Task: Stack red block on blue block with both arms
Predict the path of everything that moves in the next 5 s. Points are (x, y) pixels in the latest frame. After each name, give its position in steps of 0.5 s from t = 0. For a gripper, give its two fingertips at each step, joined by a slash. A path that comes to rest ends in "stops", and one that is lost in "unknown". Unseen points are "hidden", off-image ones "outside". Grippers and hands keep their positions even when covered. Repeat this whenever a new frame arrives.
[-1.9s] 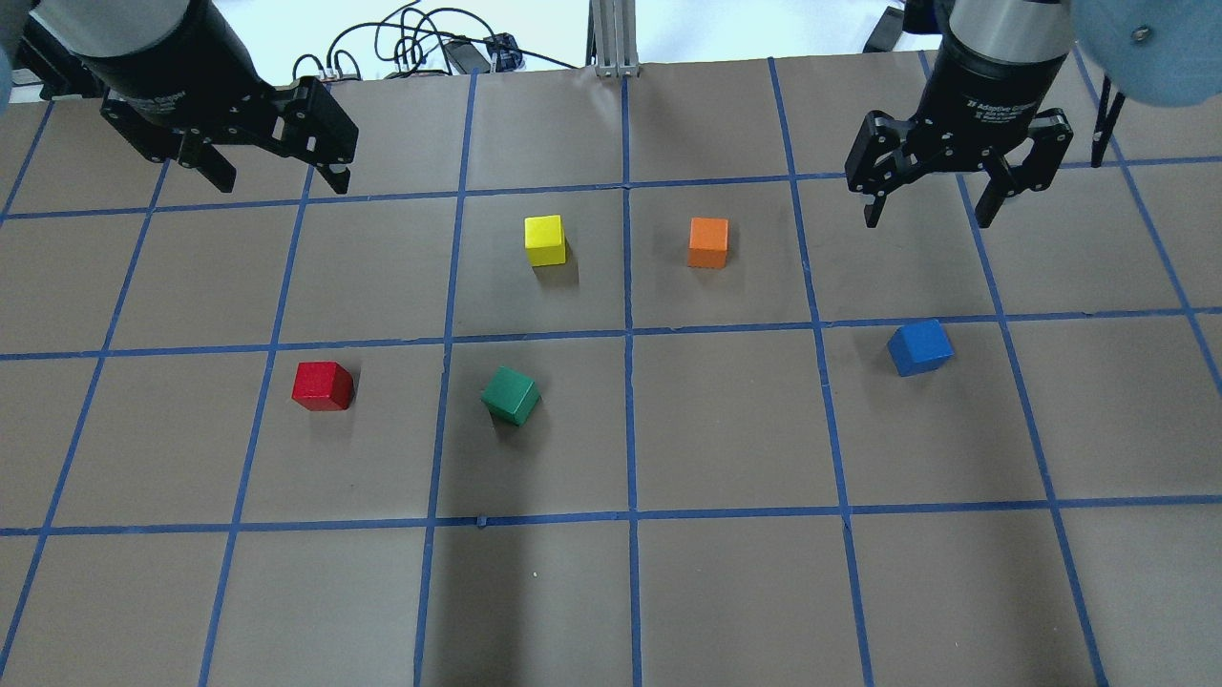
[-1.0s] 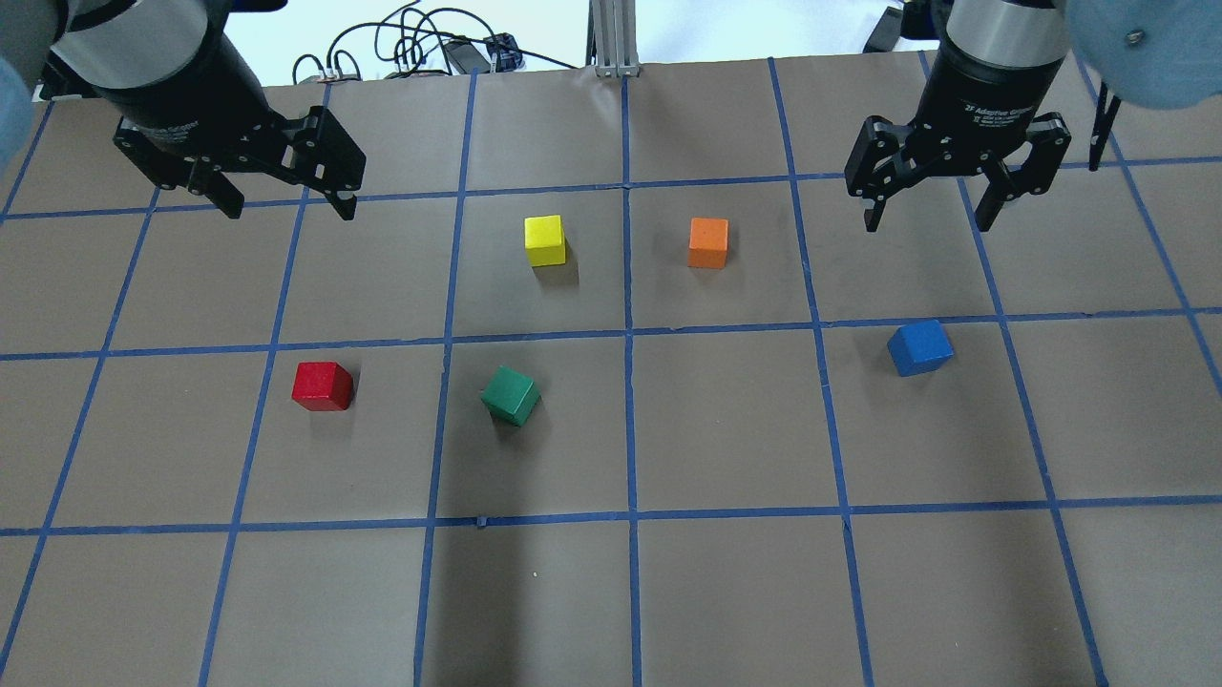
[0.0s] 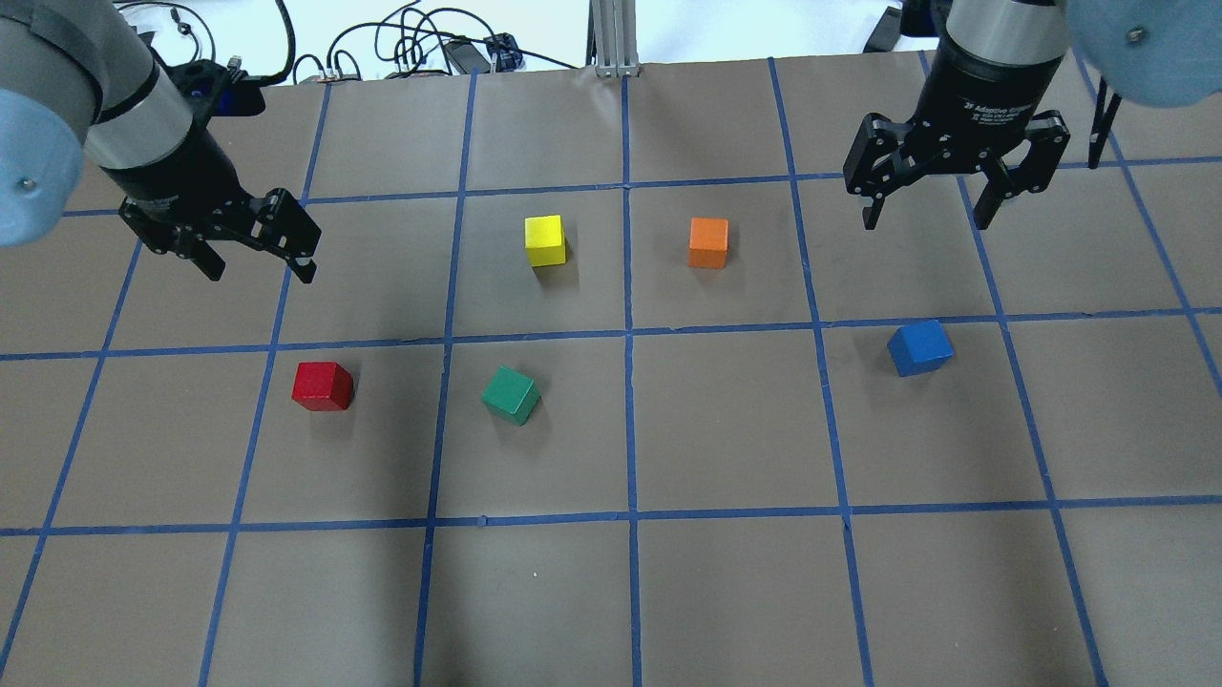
red block: (323, 385) (323, 385) (323, 385) (323, 381) (353, 357) (501, 309) (594, 330) (650, 341) stops
robot's left gripper: (227, 271)/(312, 273) (251, 329)/(322, 334) (281, 367)/(346, 370) (291, 380)/(349, 380) (321, 347)/(360, 345) (482, 303)/(524, 298) (612, 335)/(654, 331) (630, 332)/(671, 329) (591, 282)/(660, 274) (447, 205)/(524, 204) (300, 202)/(390, 210)
robot's right gripper: (872, 222)/(974, 223) (867, 219)/(969, 220) (855, 219)/(956, 223) (860, 222)/(961, 225) (860, 221)/(962, 224) (864, 220)/(965, 224) (866, 219)/(968, 222) (865, 217)/(966, 221) (863, 217)/(964, 221) (852, 219)/(953, 223) (805, 229)/(898, 229)

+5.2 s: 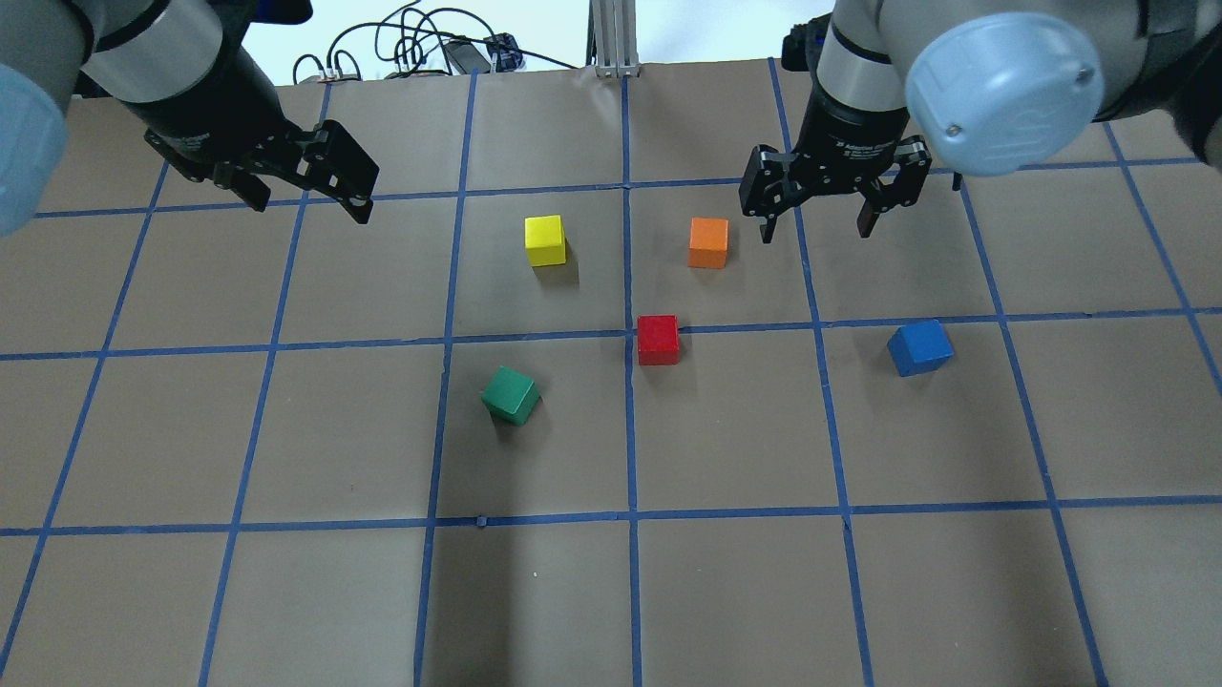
red block: (657, 340) (657, 340) (657, 340) (657, 340) (657, 340) (657, 340) (657, 340) (656, 340) (652, 337) (666, 311) (752, 260)
robot's left gripper: (277, 204)/(370, 214) (256, 210)/(356, 209) (251, 202)/(352, 199) (255, 204)/(354, 200) (255, 207)/(354, 203) (249, 201)/(349, 198) (245, 203)/(346, 199) stops
robot's right gripper: (772, 236)/(861, 232) (710, 252)/(793, 243) (649, 267)/(727, 265) (617, 292)/(691, 290) (614, 313)/(686, 311) (617, 326)/(686, 324) (620, 331)/(689, 328) (623, 337)/(689, 334) (632, 341)/(675, 339) (648, 313)/(689, 313) (728, 260)/(773, 262)

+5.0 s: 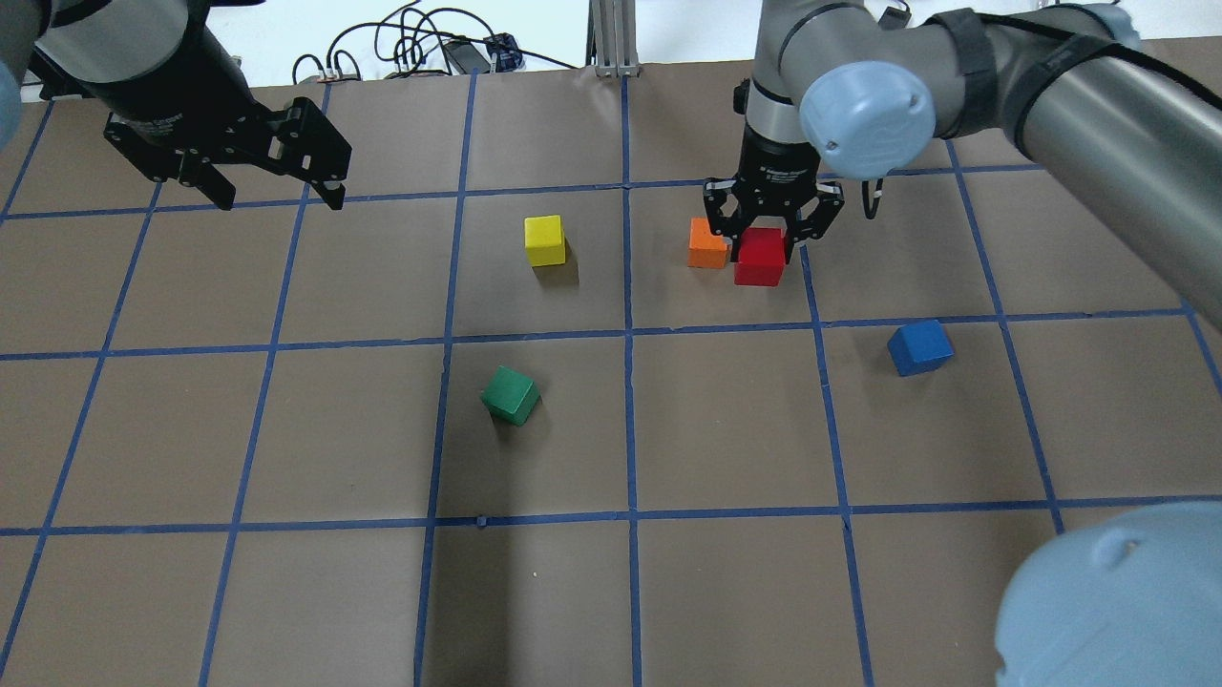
red block: (760, 256) (833, 266) (907, 277) (925, 294) (930, 313) (936, 330) stops
robot's right gripper: (737, 256)/(782, 258) (827, 244)/(873, 245) (890, 271)/(936, 267) (921, 305)/(964, 299) (918, 323)/(960, 317) (916, 329)/(957, 323) (915, 335)/(956, 329) (913, 336)/(956, 330) (906, 329)/(970, 320) (924, 272)/(1000, 262) (900, 200)/(990, 192)

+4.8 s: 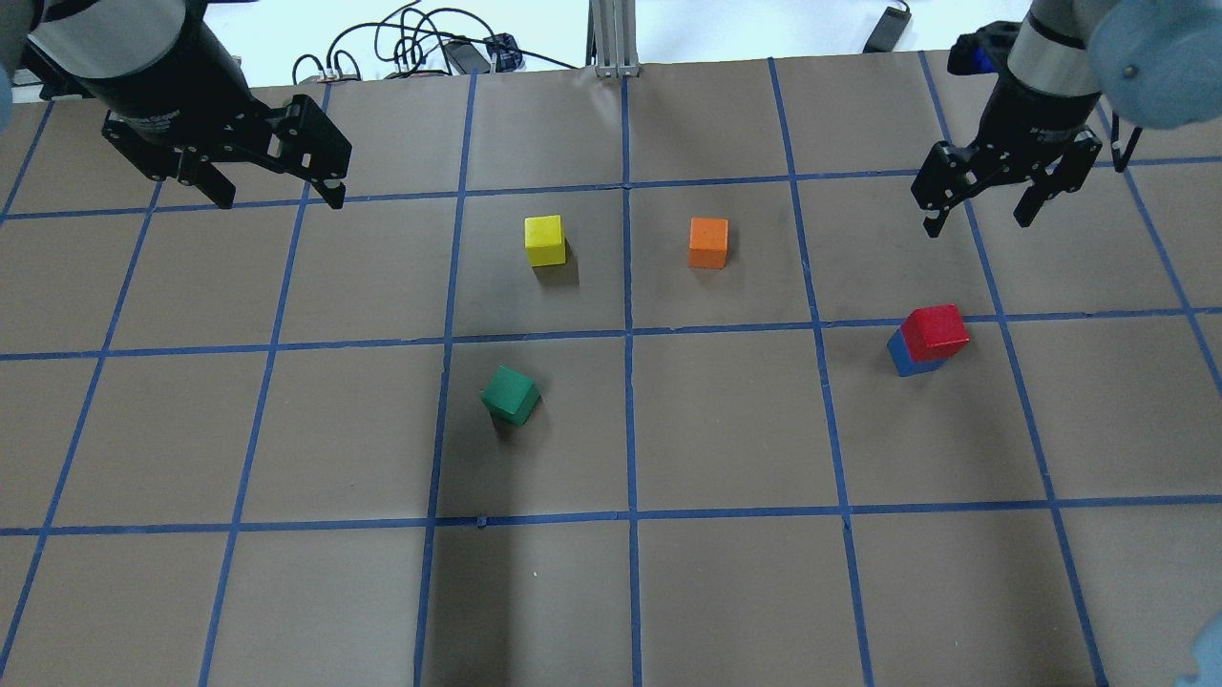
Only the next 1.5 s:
robot's right gripper: (931, 231)/(1015, 221) (856, 189)/(951, 183) (859, 202)/(956, 198) (856, 210)/(953, 210)

